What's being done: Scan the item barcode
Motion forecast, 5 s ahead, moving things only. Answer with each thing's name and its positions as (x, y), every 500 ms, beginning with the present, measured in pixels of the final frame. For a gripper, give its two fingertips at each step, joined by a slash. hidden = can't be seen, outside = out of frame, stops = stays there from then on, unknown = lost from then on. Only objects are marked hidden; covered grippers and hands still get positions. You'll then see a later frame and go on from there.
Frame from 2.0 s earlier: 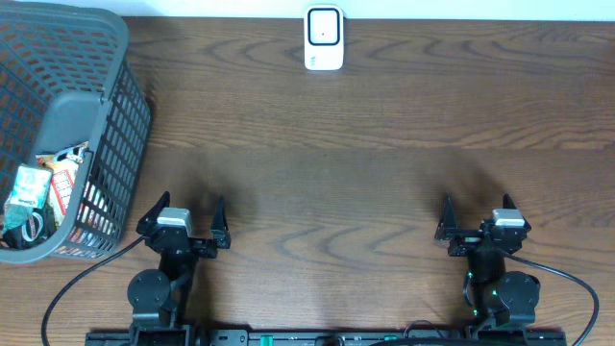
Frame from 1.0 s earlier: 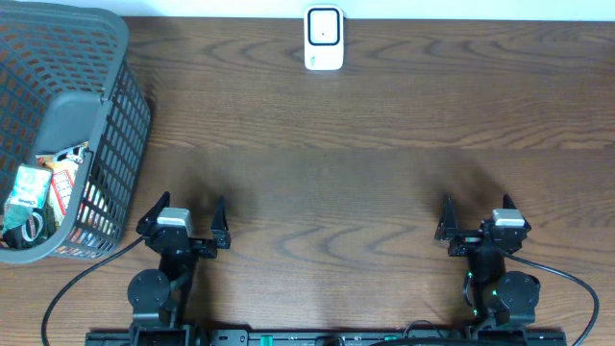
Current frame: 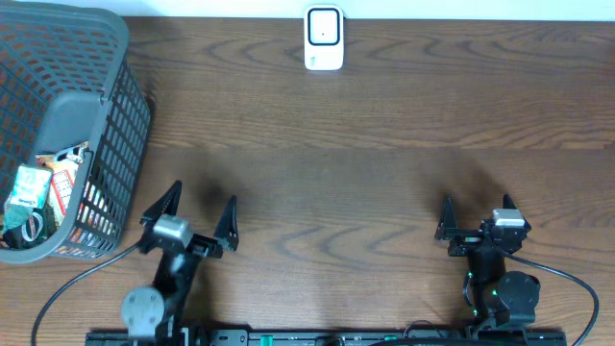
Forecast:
white and orange snack bag: (71, 191) (71, 191) hidden (71, 191) (71, 191) (71, 191) (71, 191) (71, 191) hidden (49, 120) (106, 71)
small teal tissue pack: (31, 186) (31, 186) (31, 186) (31, 186) (31, 186) hidden hidden hidden hidden (67, 178) (67, 178)
robot's left gripper: (180, 182)/(231, 196) (136, 151)/(199, 166) (124, 84)/(185, 77) outside/(2, 72) outside/(33, 136) (39, 186)/(83, 157) (58, 198)/(100, 176) (70, 188)/(86, 180) (75, 165)/(77, 164) outside (76, 49)/(77, 47)

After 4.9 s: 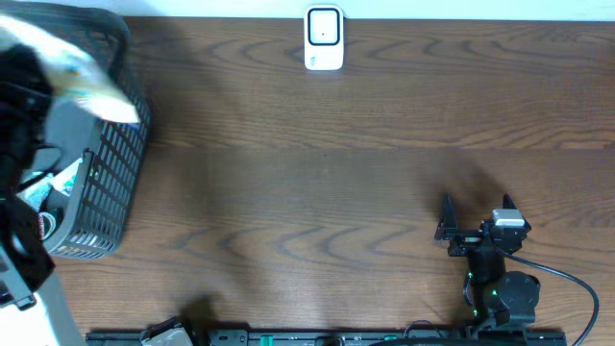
white and orange snack bag: (69, 69) (256, 79) (327, 142) (338, 144) (350, 145) (359, 146) (361, 139) (361, 136) stops
robot's left gripper: (35, 55)/(36, 52) (251, 68)/(253, 66) (326, 120)/(329, 119) (316, 96)/(355, 90) (309, 125)/(343, 129) (345, 158)/(365, 163) (358, 138)/(378, 143) (367, 119)/(386, 119) (283, 102)/(307, 100) (294, 155)/(334, 151) (329, 155)/(360, 151)

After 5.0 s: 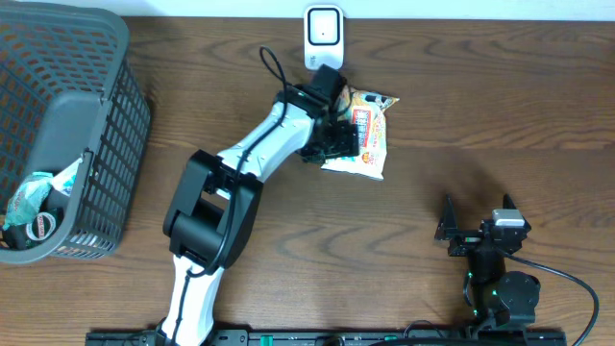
small teal tissue pack: (67, 178) (67, 178) (67, 178) (67, 178) (67, 178) (67, 178) hidden hidden hidden (96, 42) hidden
robot's left gripper: (329, 155)/(360, 151) (332, 155)/(362, 150) (272, 66)/(309, 61) outside/(33, 46) (33, 159)/(49, 109) (61, 176)/(68, 133) (70, 190)/(78, 152) (78, 183)/(82, 169) (18, 134)/(18, 129) (108, 58)/(111, 54) (267, 86)/(272, 86)

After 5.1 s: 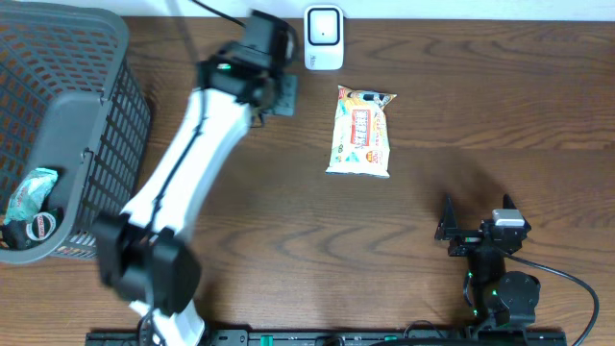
small teal tissue pack: hidden hidden (300, 130) (297, 141) (299, 149) (307, 150) (316, 152) (319, 151) (322, 148) (322, 141) (321, 133)
robot's left gripper: (273, 96)/(278, 96) (285, 116)/(293, 118) (290, 117)/(313, 123) (285, 118)/(309, 123) (269, 131)/(282, 129) (280, 143)/(284, 142) (320, 140)/(324, 139) (294, 162)/(299, 161) (308, 173)/(309, 172) (317, 158)/(319, 157) (309, 150)/(311, 150)

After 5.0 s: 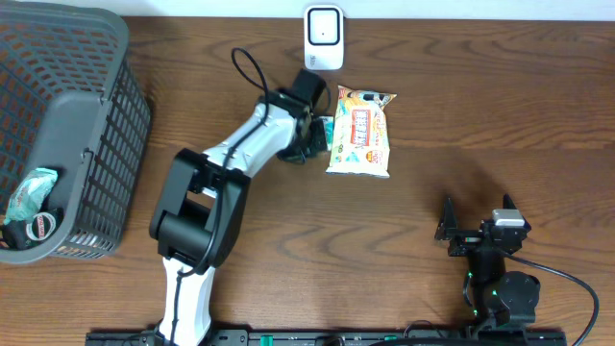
teal wipes pouch: (30, 195) (30, 195) (30, 195) (30, 195) (30, 195) (30, 195) hidden hidden (34, 75) (177, 61) (258, 95)
robot's left gripper: (309, 150)/(311, 150) (214, 45)/(244, 37) outside/(10, 91) (2, 207)/(18, 165) (33, 209)/(47, 174) (31, 198)/(43, 163) (41, 193)/(46, 182) (25, 175)/(26, 173) (40, 96)/(41, 93) (210, 73)/(213, 73) (265, 108)/(266, 109)

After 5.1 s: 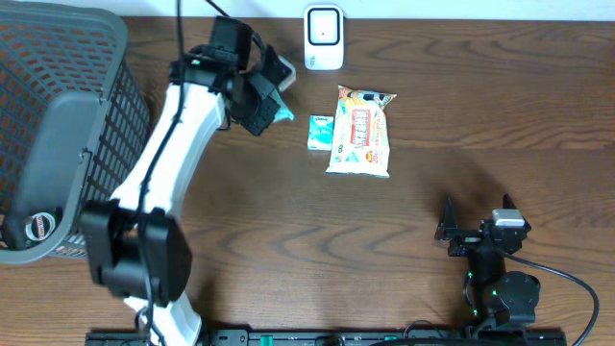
teal wipes pouch: (274, 102) (285, 123) (290, 129) (290, 134) stops
robot's left gripper: (266, 114)/(268, 116) (279, 131)/(279, 132) (288, 131)/(289, 133) (280, 100)/(300, 134) (204, 42)/(250, 80) (6, 110)/(57, 70) outside/(6, 167) (20, 221)/(41, 178) (31, 229)/(54, 191) (35, 231)/(56, 196) (46, 228)/(55, 213)

